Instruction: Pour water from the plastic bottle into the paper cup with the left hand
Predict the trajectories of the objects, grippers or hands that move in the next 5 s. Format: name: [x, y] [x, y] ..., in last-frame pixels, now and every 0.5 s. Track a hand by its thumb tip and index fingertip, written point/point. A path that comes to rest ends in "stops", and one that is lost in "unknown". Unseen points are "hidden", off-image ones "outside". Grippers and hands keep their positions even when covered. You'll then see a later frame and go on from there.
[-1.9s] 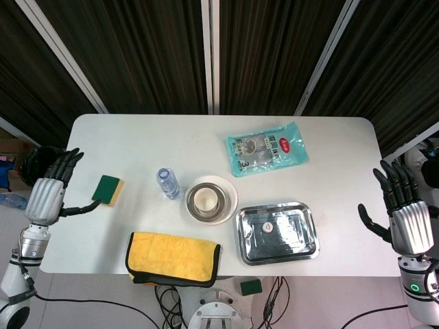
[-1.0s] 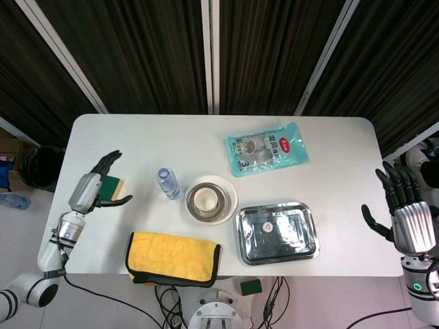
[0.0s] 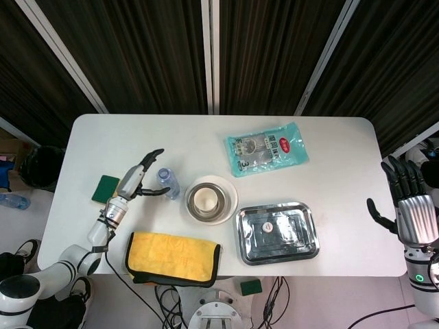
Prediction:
clear plastic bottle: [169, 184] [169, 184] [169, 184] [169, 184] [168, 184] [168, 184] [166, 183] [157, 176] [157, 178] [162, 180] [167, 181]
left robot hand: [169, 188]/[163, 150] [175, 192]/[173, 154] [178, 192]/[179, 160] [179, 192]/[179, 170] [178, 191]/[177, 175] [177, 188]/[175, 176] [175, 185]/[174, 175] [169, 183]/[167, 171] [168, 187]/[169, 174] [170, 191]/[173, 179] [174, 193]/[178, 183]
right robot hand: [369, 199]/[383, 163] [373, 200]/[386, 163] [378, 200]/[392, 164] [378, 201]/[393, 164] [377, 201]/[391, 164] [377, 201]/[391, 164] [377, 201]/[390, 164] [378, 201]/[391, 164] [379, 201]/[393, 164] stops

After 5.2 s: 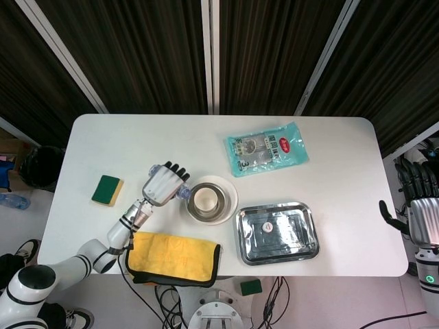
clear plastic bottle: [169, 181] [171, 180] [177, 179] [178, 177] [178, 176] [178, 175] [179, 175] stops
left robot hand: [176, 194]/[180, 185] [180, 193]/[185, 184] [186, 193]/[192, 184] [187, 193]/[193, 184] [188, 193]/[194, 185] [188, 193]/[194, 185] [189, 193]/[195, 185] stops

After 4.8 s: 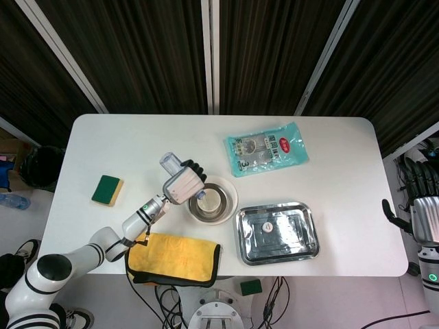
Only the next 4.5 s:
clear plastic bottle: [181, 174] [183, 175] [182, 178] [170, 175] [163, 179] [162, 184] stops
left robot hand: [190, 192]/[197, 184] [192, 192]/[199, 184] [190, 191]/[194, 180] [182, 185]/[180, 173] [176, 184]/[172, 172] [174, 187]/[171, 177] [174, 189]/[171, 175] [174, 190]/[172, 159] [173, 192]/[168, 152] [162, 191]/[154, 148]
right robot hand: [384, 200]/[399, 164] [384, 200]/[399, 164] [383, 200]/[397, 163] [379, 200]/[392, 164] stops

